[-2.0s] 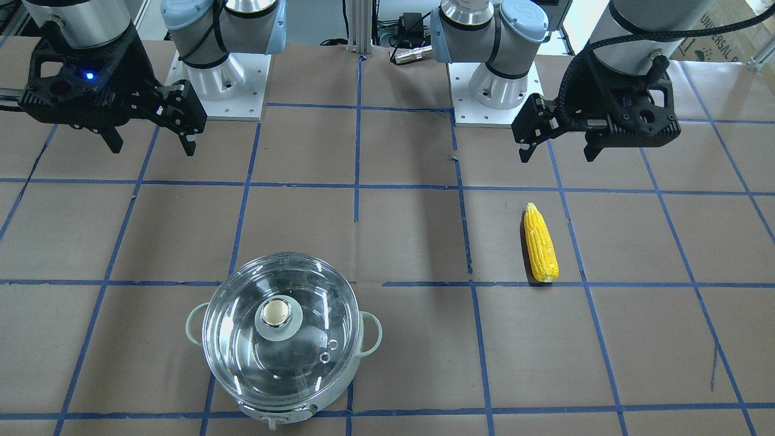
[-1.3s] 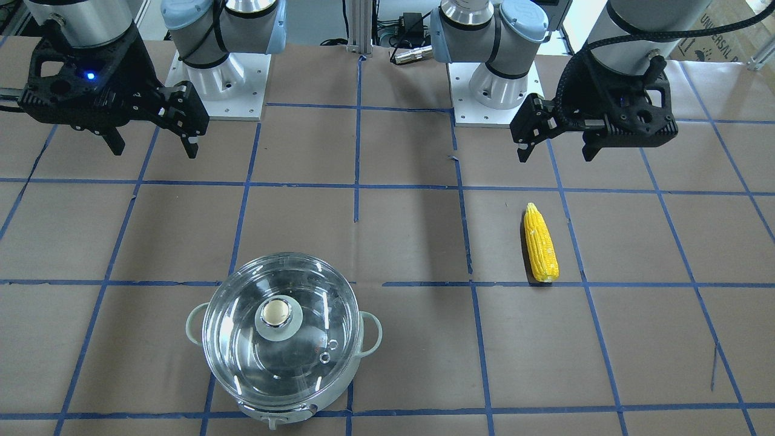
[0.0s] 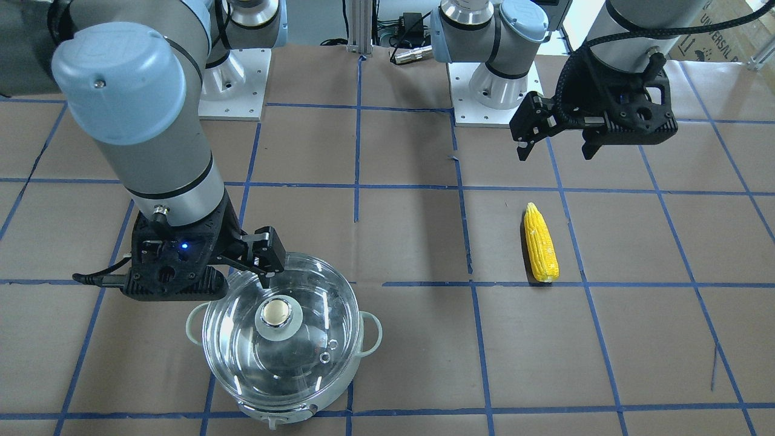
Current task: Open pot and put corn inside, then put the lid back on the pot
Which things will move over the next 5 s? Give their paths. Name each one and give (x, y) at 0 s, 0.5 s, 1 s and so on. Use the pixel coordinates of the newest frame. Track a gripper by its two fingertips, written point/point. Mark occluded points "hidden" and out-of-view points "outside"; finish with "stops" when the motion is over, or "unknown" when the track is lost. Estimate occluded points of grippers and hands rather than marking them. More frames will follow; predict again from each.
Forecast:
robot's left gripper: (581, 156)/(522, 157) (579, 154)/(520, 155) (576, 159)/(518, 160) (582, 159)/(525, 161) (604, 173)/(553, 173) (596, 192)/(552, 193) (582, 207)/(541, 209) (575, 237)/(535, 239) (567, 250)/(529, 251) (555, 254)/(528, 255) (554, 258)/(542, 259)
robot's right gripper: (265, 283)/(197, 285) (274, 304)/(211, 306) (281, 301)/(224, 300) (283, 307)/(227, 303) (286, 310)/(230, 305) (299, 309)/(243, 305) (303, 316)/(249, 313) (304, 322)/(248, 321) (304, 321)/(251, 320) (298, 322)/(257, 321) (293, 323)/(262, 322)

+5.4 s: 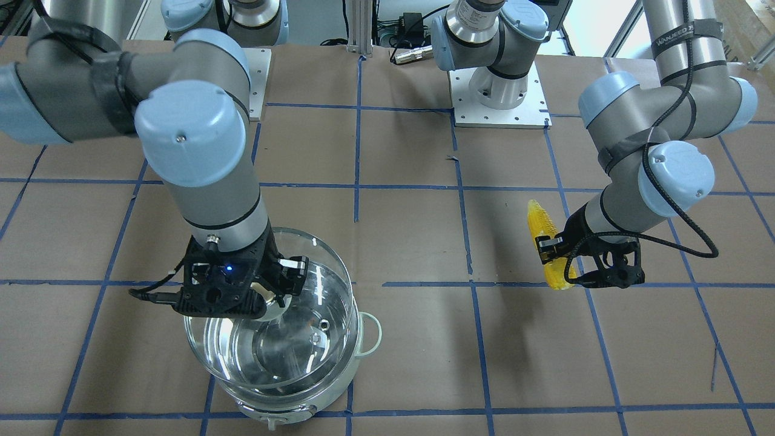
glass pot lid with knob: (268, 309) (238, 235) (207, 161) (182, 100) (185, 111) (188, 122) (188, 129) (188, 146) (190, 180) (193, 214) (207, 249)
yellow corn cob: (549, 245) (478, 271) (407, 296) (344, 320) (326, 327) (309, 335) (289, 339) (276, 340) stops
robot's left gripper: (555, 258)/(542, 259) (507, 266)/(493, 267) (438, 296)/(422, 297) (350, 334)/(333, 335) (316, 342)/(299, 343) (307, 343)/(292, 343) (335, 345)/(282, 345) (376, 345)/(317, 345) (490, 291)/(426, 296) (577, 188)/(518, 193) (588, 135)/(531, 141)
robot's right gripper: (280, 300)/(247, 299) (190, 161)/(150, 159) (189, 86)/(153, 84) (192, 89)/(156, 86) (198, 109)/(163, 107) (200, 118)/(166, 116) (198, 120)/(164, 118) (197, 121)/(163, 119) (198, 125)/(163, 123) (202, 187)/(167, 185) (215, 255)/(179, 254)

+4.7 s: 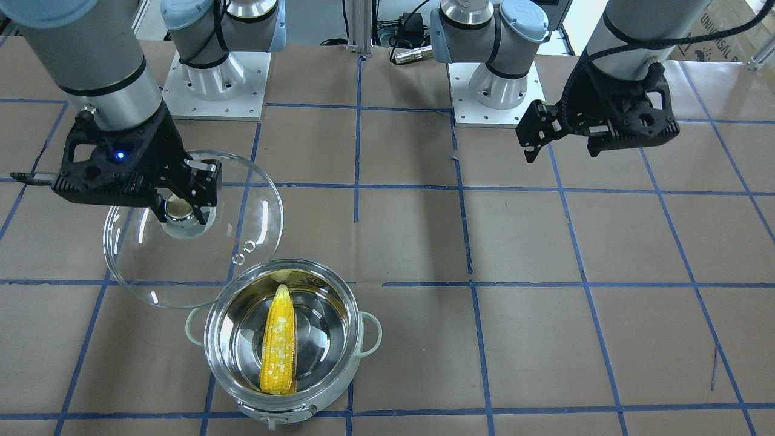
glass pot lid with knob: (194, 229) (217, 265) (240, 300) (261, 332) (269, 339) (273, 343) (270, 343) (268, 343) (270, 342) (273, 339) (275, 335)
robot's left gripper: (586, 155)/(529, 160) (590, 140)/(532, 146) (591, 135)/(533, 141) stops
robot's right gripper: (205, 220)/(169, 218) (231, 274)/(196, 274) (261, 309)/(227, 309) (276, 324)/(243, 324) (287, 334)/(255, 334) (290, 339)/(258, 339) (288, 338)/(256, 338) (284, 337)/(252, 337) (286, 335)/(254, 335) (287, 331)/(255, 330) (289, 327)/(257, 326)

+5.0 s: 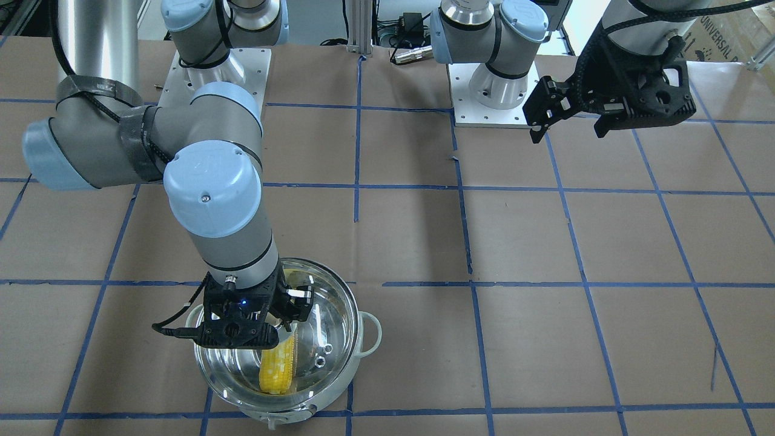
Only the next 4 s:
robot's right gripper: (289, 327)/(257, 326) (291, 324)/(260, 324) (291, 321)/(260, 321) (302, 322)/(243, 322) (262, 295)/(197, 294) (217, 188)/(146, 185) (199, 125)/(133, 121) (194, 125)/(130, 120) (190, 124)/(126, 118)

